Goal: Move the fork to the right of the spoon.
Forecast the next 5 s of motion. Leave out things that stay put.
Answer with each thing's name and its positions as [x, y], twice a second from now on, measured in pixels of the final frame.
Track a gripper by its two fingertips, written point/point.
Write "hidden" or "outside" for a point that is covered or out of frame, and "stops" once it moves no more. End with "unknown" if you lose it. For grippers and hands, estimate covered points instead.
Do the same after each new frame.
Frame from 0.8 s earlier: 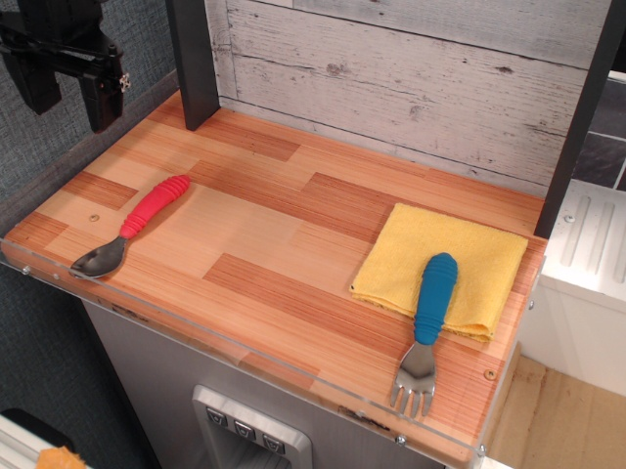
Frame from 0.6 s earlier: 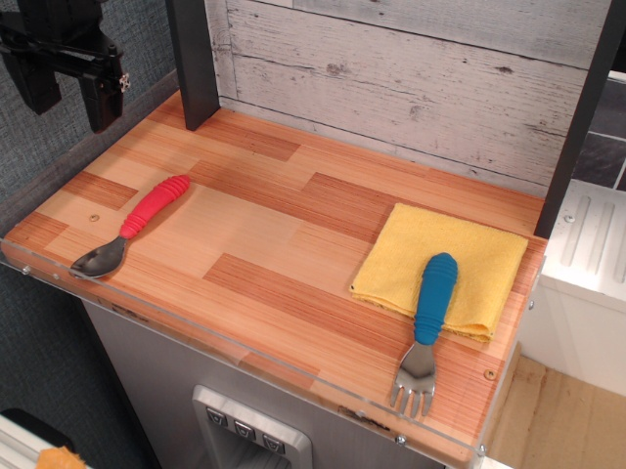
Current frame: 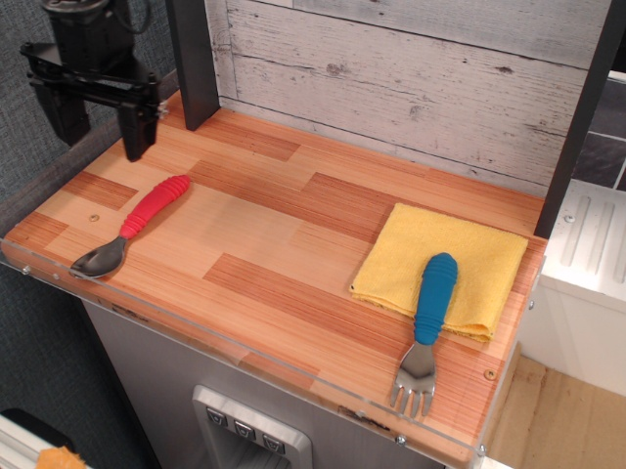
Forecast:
blue-handled fork: [426, 330] [426, 330] [426, 330] [426, 330] [426, 330] [426, 330] [422, 327] [405, 316] [379, 287] [311, 239] [254, 200]
black robot gripper: [73, 143]/[134, 159] [150, 178]/[221, 196] [249, 227]/[321, 251] [325, 280]/[399, 312] [367, 323]/[442, 360] [375, 342]/[448, 375] [383, 354]/[439, 375] [380, 345]/[419, 358] [352, 316]/[391, 327] [293, 272]/[330, 275] [244, 241]/[283, 230]

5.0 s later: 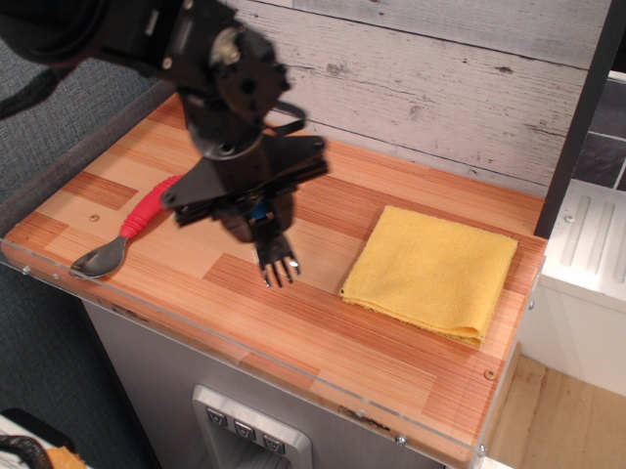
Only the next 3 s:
blue-handled fork: [254, 200] [228, 190] [207, 213] [187, 235] [180, 240] stops
black robot gripper: [244, 241]/[283, 230] [215, 229]/[251, 225] [188, 243]/[220, 245] [162, 258]/[188, 266] [154, 261]/[178, 270] [146, 260]/[175, 273] [132, 258]/[179, 279]

